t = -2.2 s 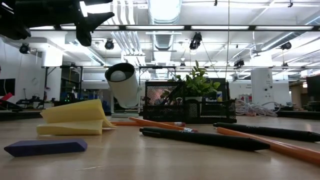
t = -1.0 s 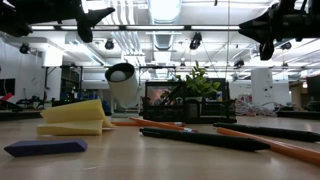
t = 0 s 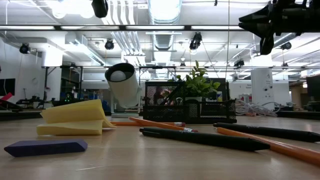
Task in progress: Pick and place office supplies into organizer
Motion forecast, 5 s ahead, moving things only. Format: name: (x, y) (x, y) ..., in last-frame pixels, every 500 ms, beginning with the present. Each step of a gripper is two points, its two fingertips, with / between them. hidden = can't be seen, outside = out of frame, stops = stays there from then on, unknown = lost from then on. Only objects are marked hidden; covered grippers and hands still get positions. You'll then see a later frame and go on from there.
robot's left gripper: outside outside outside outside outside outside (42, 12)/outside outside outside outside outside
robot's right gripper: (237, 21)/(237, 24) (237, 23)/(237, 26) (237, 23)/(237, 26) (237, 24)/(237, 27) (237, 25)/(237, 28) (236, 28)/(236, 30) (235, 30)/(235, 33) (235, 31)/(235, 33) (234, 34)/(234, 36) stops

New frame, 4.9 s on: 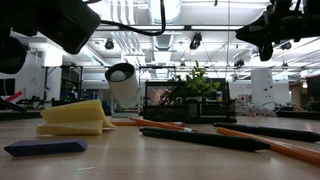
dark eraser: hidden hidden hidden hidden hidden hidden (101, 100) (148, 98) (164, 93) (163, 91) (162, 89)
robot's left gripper: outside outside outside outside outside outside (109, 74)/(109, 74) (148, 85)/(148, 85) (166, 84)/(166, 84) (161, 78)/(161, 78) (158, 80)/(158, 80)

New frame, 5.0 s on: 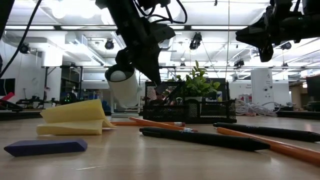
dark eraser: (162, 89) (160, 94) (158, 99) (157, 101) (157, 102) (157, 108) (157, 112) stops
robot's left gripper: (158, 80)/(158, 80) (157, 84)/(157, 84) (157, 92)/(157, 92) (155, 94)/(155, 94) (156, 94)/(156, 94) (155, 94)/(158, 93) (160, 88)/(164, 87) (186, 59)/(190, 54) (197, 39)/(200, 32) (186, 31)/(185, 25) (151, 60)/(139, 58)

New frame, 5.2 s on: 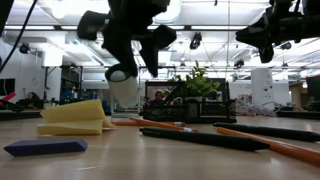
orange pencil: (163, 125) (163, 125) (163, 125) (163, 125) (163, 125) (163, 125) (161, 126) (165, 124) (183, 110) (205, 74) (225, 37)
robot's left gripper: (154, 73)/(139, 73) (157, 95)/(143, 97) (157, 110)/(143, 112) (155, 114)/(141, 116) (156, 118)/(142, 121) (154, 126)/(140, 129) (148, 128)/(141, 129) (147, 128)/(146, 128) (166, 107)/(165, 107) (186, 84)/(186, 84) (221, 27)/(222, 26)

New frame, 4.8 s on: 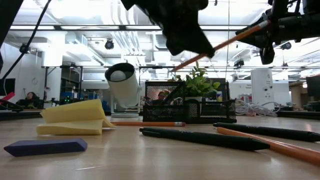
orange pencil: (221, 46) (231, 23) (216, 23) (202, 24) (182, 33) (176, 46) (174, 55) (174, 62) (174, 69) (172, 86) (171, 93)
robot's left gripper: (208, 50)/(208, 49) (220, 27)/(221, 26) (219, 17)/(219, 17) (196, 26)/(196, 26) (178, 34)/(178, 34) (173, 52)/(173, 52) (169, 51)/(170, 51) (171, 58)/(171, 58) (172, 71)/(172, 71) (172, 72)/(173, 71) (175, 63)/(176, 62)

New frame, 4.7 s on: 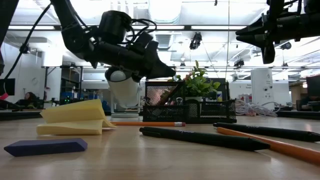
robot's left gripper: (173, 71)/(174, 70) (175, 56)/(176, 54) (177, 29)/(177, 25) (175, 13)/(173, 7) outside outside outside outside outside outside outside
robot's right gripper: (234, 35)/(234, 38) (234, 35)/(234, 38) (234, 35)/(234, 38) (234, 35)/(234, 38) (234, 35)/(234, 38) (234, 35)/(234, 38) (234, 41)/(234, 44) (234, 41)/(234, 44) (234, 45)/(235, 47) (235, 47)/(235, 49) (235, 49)/(236, 52)

